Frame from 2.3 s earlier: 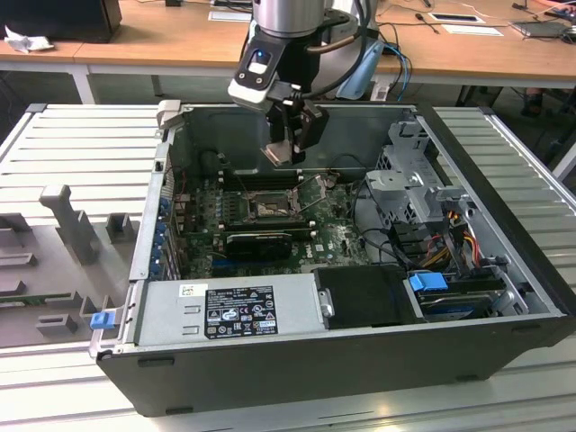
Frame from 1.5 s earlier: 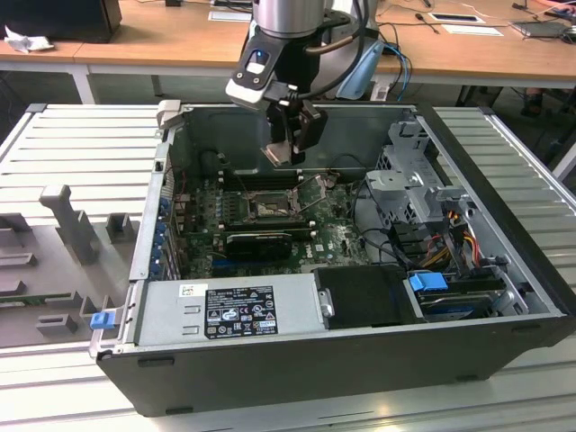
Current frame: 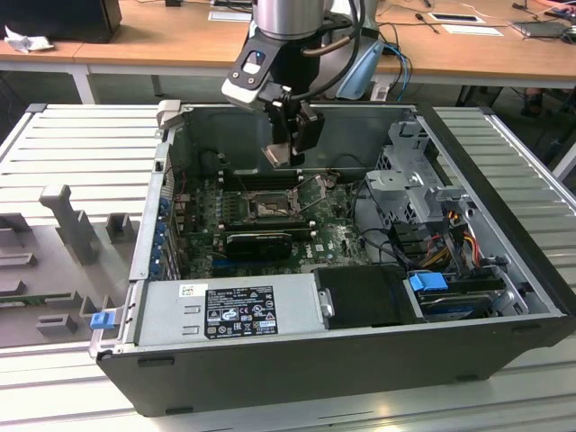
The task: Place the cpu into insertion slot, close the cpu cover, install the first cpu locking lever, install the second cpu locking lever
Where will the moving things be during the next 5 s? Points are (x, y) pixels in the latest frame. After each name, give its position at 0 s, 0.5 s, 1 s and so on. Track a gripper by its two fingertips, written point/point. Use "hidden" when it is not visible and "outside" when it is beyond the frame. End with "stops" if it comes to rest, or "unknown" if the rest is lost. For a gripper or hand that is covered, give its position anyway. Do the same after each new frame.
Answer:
square silver CPU: (281, 154) (281, 155) (281, 156) (281, 158) (281, 158) (281, 159) (281, 161) (282, 162) (282, 164) (282, 168) (281, 171)
gripper: (295, 165)/(281, 147) (294, 167)/(281, 149) (294, 169)/(281, 151) (294, 170)/(281, 152) (294, 170)/(282, 152) (293, 171)/(283, 152) (292, 172)/(285, 153) (291, 174)/(286, 155) (290, 179)/(287, 160) (289, 182)/(286, 163) (289, 184)/(286, 165)

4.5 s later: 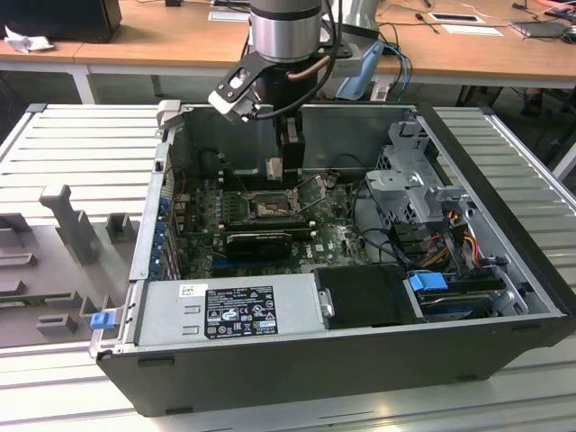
square silver CPU: (282, 168) (281, 171) (281, 174) (280, 176) (280, 179) (280, 181) (280, 182) (280, 183) (280, 185) (279, 188) (279, 191)
gripper: (289, 182)/(286, 163) (289, 184)/(286, 165) (289, 187)/(286, 167) (288, 190)/(286, 170) (287, 192)/(286, 173) (287, 195)/(285, 175) (287, 196)/(285, 176) (287, 197)/(285, 178) (286, 199)/(285, 180) (286, 203)/(284, 184) (287, 205)/(283, 185)

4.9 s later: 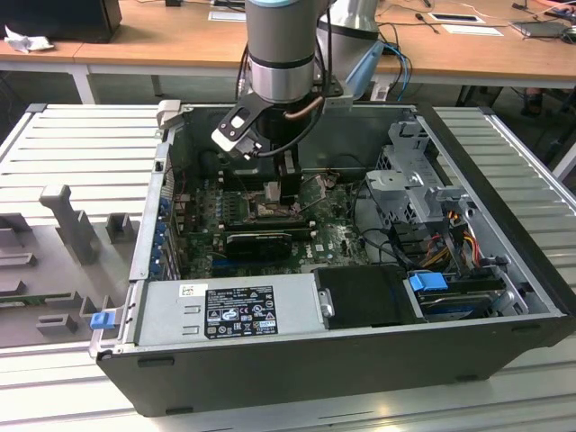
square silver CPU: (279, 191) (277, 192) (275, 193) (273, 194) (272, 195) (271, 196) (270, 196) (270, 196) stops
gripper: (287, 205)/(283, 185) (285, 205)/(281, 186) (283, 206)/(278, 187) (281, 207)/(275, 187) (278, 207)/(273, 188) (277, 208)/(272, 188) (276, 208)/(271, 188) (277, 208)/(272, 189) (277, 209)/(272, 190) stops

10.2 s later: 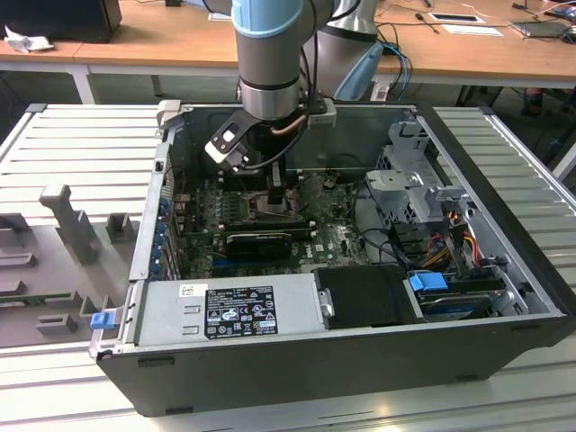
gripper: (276, 204)/(275, 198) (275, 199)/(275, 199) (275, 197)/(275, 197) (279, 197)/(279, 197) (282, 197)/(282, 197) (283, 197)/(283, 197) (286, 197)/(286, 197) (287, 196)/(287, 196) (287, 192)/(287, 191) stops

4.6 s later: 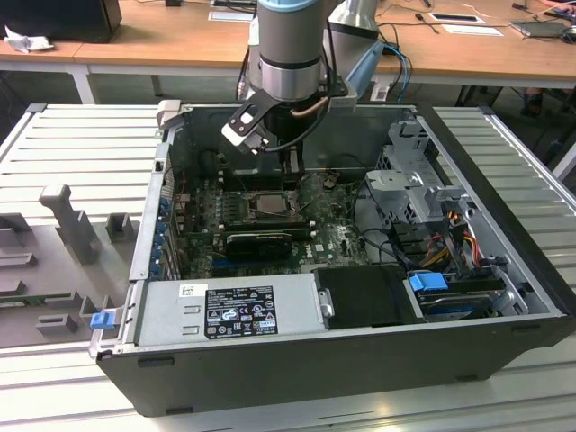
gripper: (289, 190)/(289, 190) (290, 187)/(290, 187) (293, 185)/(293, 185) (293, 181)/(293, 180) (295, 177)/(295, 176) (296, 176)/(296, 176) (298, 176)/(298, 175) (304, 175)/(304, 175) (310, 175)/(310, 175) (313, 176)/(313, 176) (313, 179)/(313, 178)

